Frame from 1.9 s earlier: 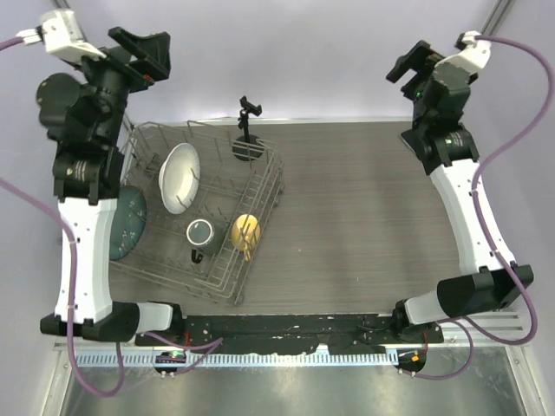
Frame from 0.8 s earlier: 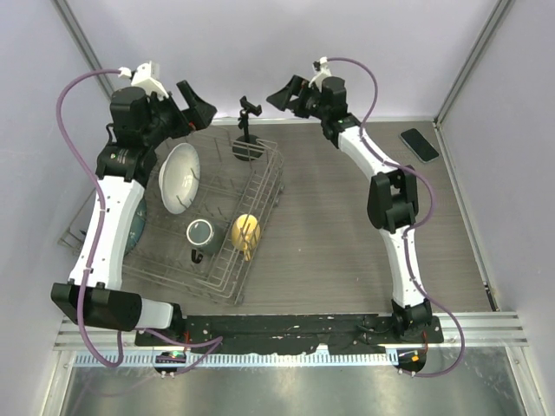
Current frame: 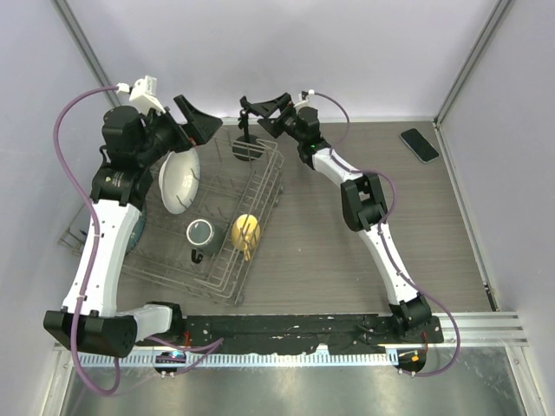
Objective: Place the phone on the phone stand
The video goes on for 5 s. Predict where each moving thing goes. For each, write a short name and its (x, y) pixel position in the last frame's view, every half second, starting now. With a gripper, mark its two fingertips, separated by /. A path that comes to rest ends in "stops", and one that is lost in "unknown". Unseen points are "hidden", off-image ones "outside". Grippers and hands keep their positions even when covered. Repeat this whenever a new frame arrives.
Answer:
black phone stand: (248, 133) (248, 133) (248, 133) (255, 135) (310, 156) (324, 206) (317, 238) (311, 253) stops
robot's left gripper: (195, 127)/(220, 119) (194, 129)/(219, 121) (194, 130)/(218, 123) (191, 134)/(216, 127) (196, 138)/(220, 132) (223, 151)/(243, 148) (278, 225)/(296, 238) (291, 231)/(313, 249) (306, 223)/(338, 220) (314, 216)/(326, 209) (314, 225)/(326, 217)
robot's right gripper: (250, 107)/(257, 121) (251, 105)/(255, 116) (251, 104)/(253, 111) (258, 103)/(260, 110) (330, 118)/(331, 126) (336, 176)/(338, 183) (321, 220)/(321, 225) (328, 222)/(327, 230) (355, 211)/(366, 224) (385, 219)/(400, 233) (386, 222)/(403, 235)

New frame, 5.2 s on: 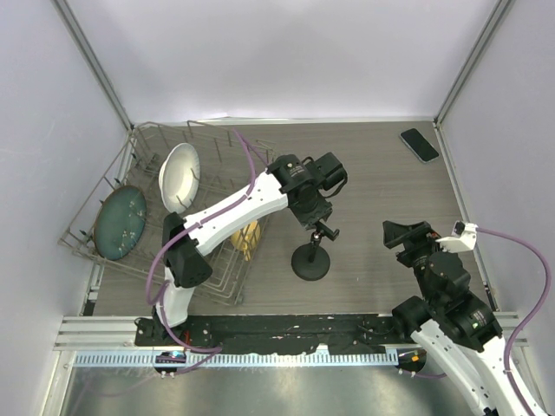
black phone stand: (311, 253) (303, 250) (297, 254) stops
black smartphone: (419, 145) (419, 145) (419, 145) (419, 145) (419, 145) (419, 145) (419, 145) (419, 145) (419, 145) (403, 153) (390, 156)
robot's left gripper: (315, 226)/(323, 220) (312, 220)/(313, 220) (304, 242)/(305, 243) (311, 236)/(313, 261) (303, 209)/(313, 250) (274, 240)/(282, 280) (264, 233)/(274, 274) (257, 224)/(273, 261) stops
robot's right gripper: (386, 223)/(403, 236) (388, 223)/(406, 236) (385, 223)/(404, 236) (381, 224)/(400, 236) (382, 211)/(408, 224) (348, 164)/(376, 159) (409, 130)/(429, 141) (422, 128)/(430, 140) (423, 127)/(428, 138) (404, 136)/(413, 151) (380, 153)/(398, 158)

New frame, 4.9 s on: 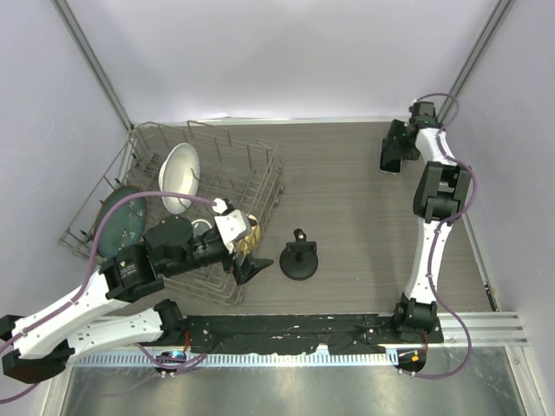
black smartphone: (391, 156) (378, 156) (369, 156) (363, 156) stops
robot's right gripper: (382, 152)/(401, 158) (368, 157)/(390, 160) (358, 155)/(379, 161) (353, 156)/(374, 162) (352, 151)/(374, 158) (330, 133)/(345, 135) (333, 150)/(343, 152) (336, 156)/(348, 157) (337, 160)/(346, 159) (333, 160)/(351, 154) (338, 161)/(356, 155)

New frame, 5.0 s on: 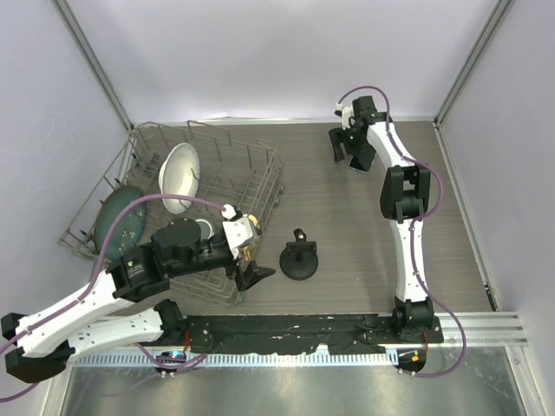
black smartphone: (363, 156) (366, 156) (369, 157) (369, 157) (369, 157) (369, 157) (369, 157) (369, 157) (369, 157) (369, 157) (370, 174)
robot's right gripper: (338, 161)/(357, 155) (356, 165)/(377, 159) (358, 166)/(382, 162) (352, 164)/(376, 162) (356, 163)/(380, 160) (356, 157)/(381, 154) (358, 155)/(382, 154) (357, 159)/(380, 160) stops

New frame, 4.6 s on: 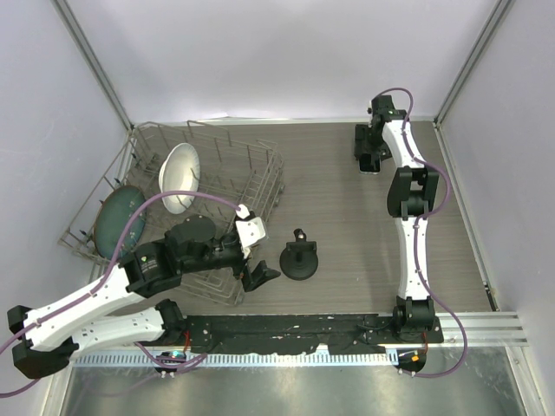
black smartphone: (369, 157) (371, 177) (372, 196) (366, 195) (366, 158) (365, 154) (367, 159) (365, 166) (363, 170) (354, 174) (328, 183)
robot's left gripper: (268, 237)/(281, 272) (267, 236)/(280, 272) (267, 237)/(280, 272) (269, 232)/(282, 267) (289, 206)/(311, 234) (309, 186)/(338, 207) (327, 177)/(352, 195) (344, 179)/(362, 191) (356, 183)/(358, 185) (346, 184)/(349, 186) (300, 179)/(302, 180)
robot's right gripper: (357, 160)/(379, 161) (359, 165)/(381, 166) (361, 196)/(383, 200) (359, 190)/(374, 204) (364, 153)/(362, 168) (363, 151)/(361, 163) (364, 156)/(361, 171) (364, 166)/(361, 181) (359, 171)/(355, 186) (356, 170)/(358, 181) (353, 173)/(358, 165)

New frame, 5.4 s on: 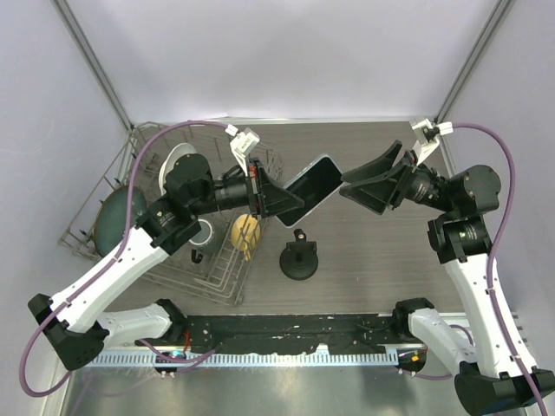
black phone stand: (299, 257) (299, 257) (299, 257) (299, 257) (299, 257) (299, 257) (299, 257) (299, 257) (303, 258) (309, 260) (314, 262)
black smartphone: (309, 191) (312, 198) (312, 198) (311, 206) (310, 208) (310, 203) (305, 196) (354, 175) (372, 174) (371, 179) (367, 185)
robot's left gripper: (302, 200)/(303, 201) (304, 207)/(304, 209) (305, 207)/(306, 209) (304, 213)/(304, 215) (303, 216)/(303, 218) (303, 211)/(303, 213) (299, 205)/(303, 213) (278, 229)/(290, 238) (277, 242)/(290, 250) (283, 243)/(296, 251) (300, 247)/(301, 248)
robot's right gripper: (342, 188)/(343, 174) (344, 177)/(354, 163) (318, 193)/(317, 185) (318, 194)/(316, 187) (318, 197)/(315, 191) (313, 192)/(312, 189) (312, 191)/(312, 189) (362, 163)/(365, 163) (388, 169)/(392, 169) (382, 172)/(386, 172) (369, 179)/(373, 178)

